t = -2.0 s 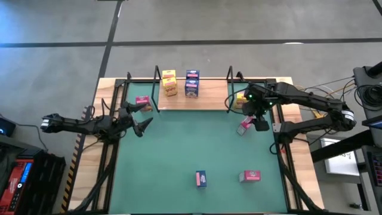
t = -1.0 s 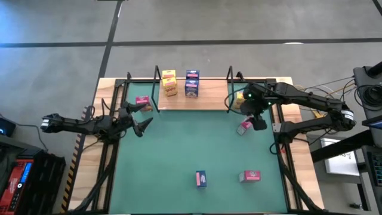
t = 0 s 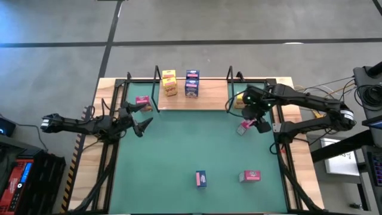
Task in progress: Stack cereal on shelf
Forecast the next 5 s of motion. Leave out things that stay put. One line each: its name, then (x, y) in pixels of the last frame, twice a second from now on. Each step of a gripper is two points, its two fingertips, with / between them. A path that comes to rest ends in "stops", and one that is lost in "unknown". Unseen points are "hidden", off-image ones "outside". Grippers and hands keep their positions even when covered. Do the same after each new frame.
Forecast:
pink cereal box: (245, 125) (245, 125) (245, 125) (245, 125) (245, 125) (245, 125) (244, 125) (237, 122) (223, 114) (216, 101) (215, 91)
robot's right gripper: (248, 126)/(244, 118) (248, 126)/(243, 118) (251, 128)/(244, 117) (250, 128)/(244, 117) (249, 128)/(243, 117) (248, 128)/(242, 118) (246, 126)/(243, 120) (240, 122)/(239, 115) (224, 114)/(223, 108) (217, 97)/(217, 90) (216, 89)/(217, 82)

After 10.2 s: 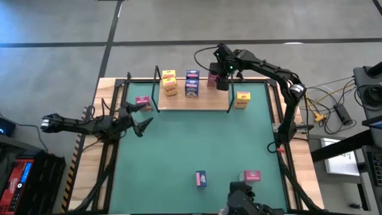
robot's right gripper: (215, 80)/(215, 73) (215, 81)/(215, 74) (216, 80)/(216, 73) (216, 82)/(216, 71) (216, 81)/(216, 68) (219, 95)/(222, 82) (234, 141)/(234, 126) (239, 165)/(239, 149) (249, 181)/(247, 165) (252, 184)/(250, 168) (250, 185)/(249, 170)

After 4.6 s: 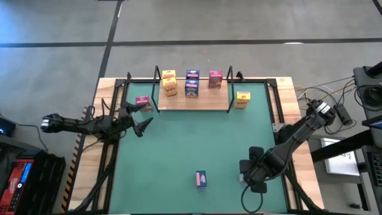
pink cereal box: (250, 176) (250, 176) (249, 176) (245, 168) (236, 149) (227, 130) (220, 116) (216, 104) (215, 98) (215, 92) (214, 88)
robot's right gripper: (252, 184)/(250, 168) (249, 184)/(249, 170) (248, 181)/(247, 171) (247, 179)/(247, 173) (240, 164)/(239, 158) (226, 133)/(225, 126) (219, 113)/(219, 107) (217, 101)/(217, 95) (215, 95)/(215, 90) (214, 91)/(213, 86) (213, 89)/(213, 84)

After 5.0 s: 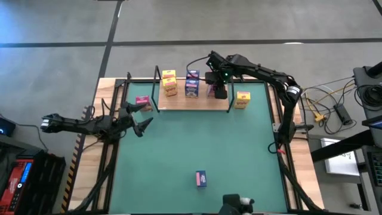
robot's right gripper: (213, 89)/(213, 84) (213, 87)/(213, 82) (214, 89)/(213, 80) (215, 91)/(214, 81) (215, 89)/(214, 81) (217, 88)/(217, 81) (217, 87)/(217, 80) (217, 89)/(218, 78) (222, 93)/(222, 80) (237, 101)/(237, 88) (243, 102)/(243, 89)

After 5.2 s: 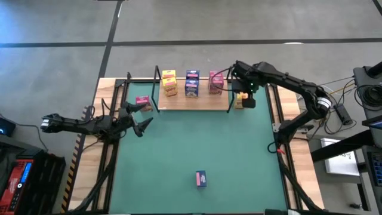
yellow cereal box: (242, 100) (242, 100) (242, 100) (242, 100) (242, 101) (241, 108) (234, 119) (219, 122) (207, 122) (200, 121) (198, 121)
robot's right gripper: (243, 101)/(244, 88) (242, 98)/(242, 85) (242, 99)/(241, 86) (241, 101)/(240, 88) (240, 99)/(240, 91) (240, 107)/(241, 100) (233, 122)/(233, 115) (217, 126)/(216, 119) (206, 126)/(204, 118) (198, 124)/(195, 117) (198, 124)/(196, 116)

